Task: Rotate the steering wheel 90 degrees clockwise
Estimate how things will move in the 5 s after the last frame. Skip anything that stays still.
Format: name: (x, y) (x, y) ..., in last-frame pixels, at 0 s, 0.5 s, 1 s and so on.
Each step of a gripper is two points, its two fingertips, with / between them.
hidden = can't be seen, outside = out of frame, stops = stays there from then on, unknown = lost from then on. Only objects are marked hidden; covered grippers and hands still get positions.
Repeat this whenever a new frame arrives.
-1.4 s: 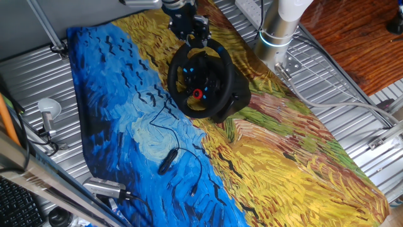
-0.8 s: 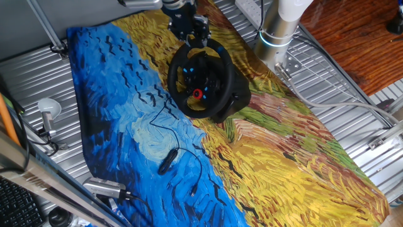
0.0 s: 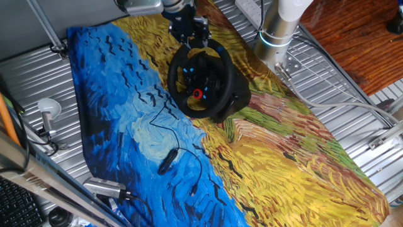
gripper: (205, 44)/(193, 46) (209, 51)/(198, 54) (216, 60)/(205, 64) (218, 64)/(208, 68) (216, 63)/(206, 67) (217, 65)/(207, 69) (225, 71)/(215, 75) (229, 74)/(218, 77) (231, 78)/(220, 80) stops

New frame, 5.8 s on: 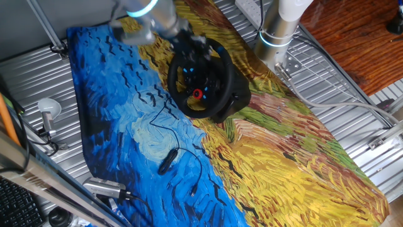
gripper: (206, 54)/(195, 55) (195, 39)/(185, 40) (195, 40)/(184, 40) (195, 41)/(185, 39) (196, 40)/(185, 40) (196, 38)/(185, 41) (195, 36)/(186, 43) (194, 34)/(186, 44) (192, 34)/(187, 44) (192, 36)/(187, 46) (192, 38)/(188, 48)

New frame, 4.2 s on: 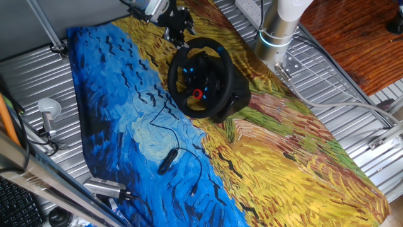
gripper: (192, 34)/(187, 44) (192, 38)/(188, 48) (191, 36)/(187, 46) (190, 35)/(187, 45) (190, 37)/(187, 47) (191, 41)/(188, 51) (190, 38)/(187, 48) (191, 42)/(189, 52) stops

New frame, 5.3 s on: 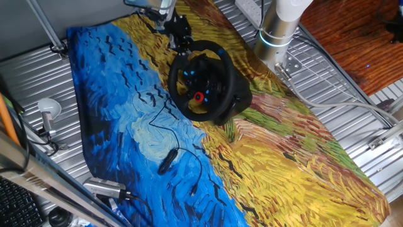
gripper: (191, 42)/(189, 52) (190, 43)/(189, 51) (191, 43)/(189, 50) (191, 43)/(189, 50) (191, 43)/(188, 50) (191, 43)/(189, 51) (193, 39)/(187, 54) (194, 39)/(187, 54) (201, 46)/(193, 61) (205, 49)/(194, 63) (211, 54)/(200, 66)

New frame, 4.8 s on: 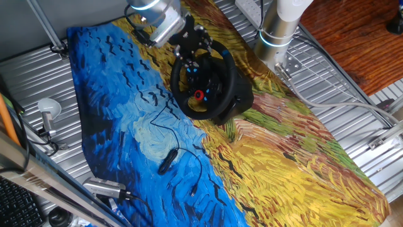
gripper: (209, 52)/(198, 64) (212, 58)/(203, 67) (216, 59)/(205, 70) (209, 51)/(198, 61) (206, 56)/(197, 62) (207, 59)/(197, 65) (207, 58)/(197, 64) (209, 56)/(198, 61) (208, 57)/(198, 61) (206, 61)/(197, 64) (206, 64)/(197, 68)

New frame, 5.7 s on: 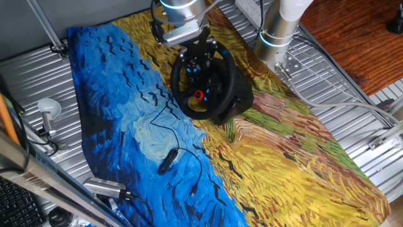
gripper: (205, 64)/(200, 66) (207, 63)/(198, 67) (208, 63)/(197, 66) (207, 62)/(196, 66) (206, 62)/(196, 66) (207, 65)/(196, 68) (211, 65)/(200, 69) (217, 68)/(205, 72) (213, 64)/(201, 68) (204, 65)/(193, 69) (205, 66)/(194, 70)

